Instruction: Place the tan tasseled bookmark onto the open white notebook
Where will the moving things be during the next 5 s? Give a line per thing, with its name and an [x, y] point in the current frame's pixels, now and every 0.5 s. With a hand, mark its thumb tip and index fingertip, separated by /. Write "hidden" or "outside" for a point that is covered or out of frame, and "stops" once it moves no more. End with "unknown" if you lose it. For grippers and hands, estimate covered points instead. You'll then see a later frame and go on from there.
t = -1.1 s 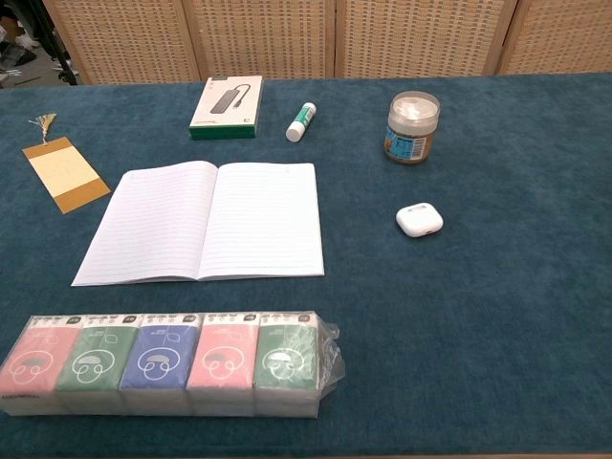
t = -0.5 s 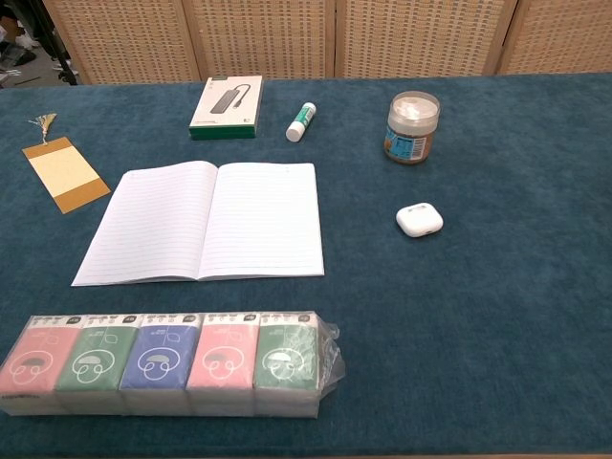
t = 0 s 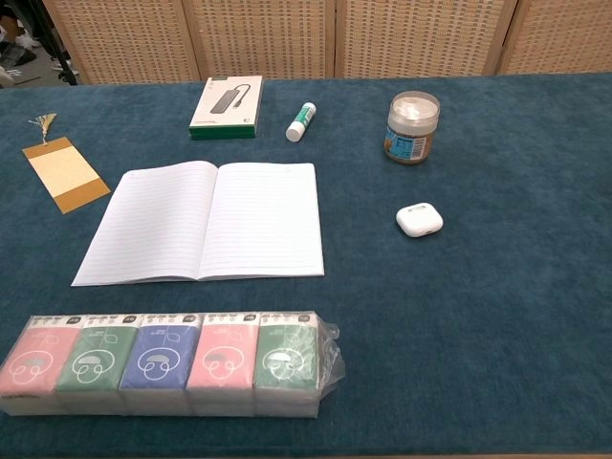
tan tasseled bookmark: [66, 174] [66, 174] [66, 174] [66, 174] [65, 173] [62, 170] [66, 122] [143, 83] [238, 135] [233, 188] [228, 209]
five-fingered robot hand: outside [12, 180]/[74, 105] [32, 194]/[88, 137] [42, 196]/[89, 153] [44, 193]/[91, 155] [42, 187]/[85, 154] [46, 142]/[89, 104] [120, 103]/[170, 61] [213, 154]/[268, 118] [207, 206]/[262, 176] [200, 228]/[258, 200]

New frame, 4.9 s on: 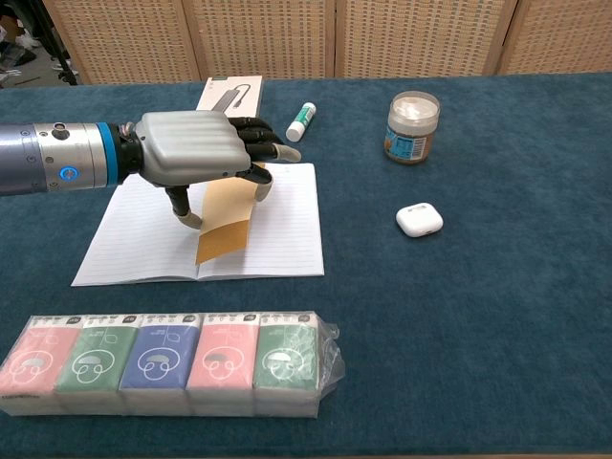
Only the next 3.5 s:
five-fingered robot hand: [201, 227]/[259, 199] [198, 232]/[256, 204] [195, 234]/[252, 207] [193, 234]/[253, 209] [194, 230]/[260, 202] [194, 220]/[262, 187] [138, 168]/[212, 83] outside

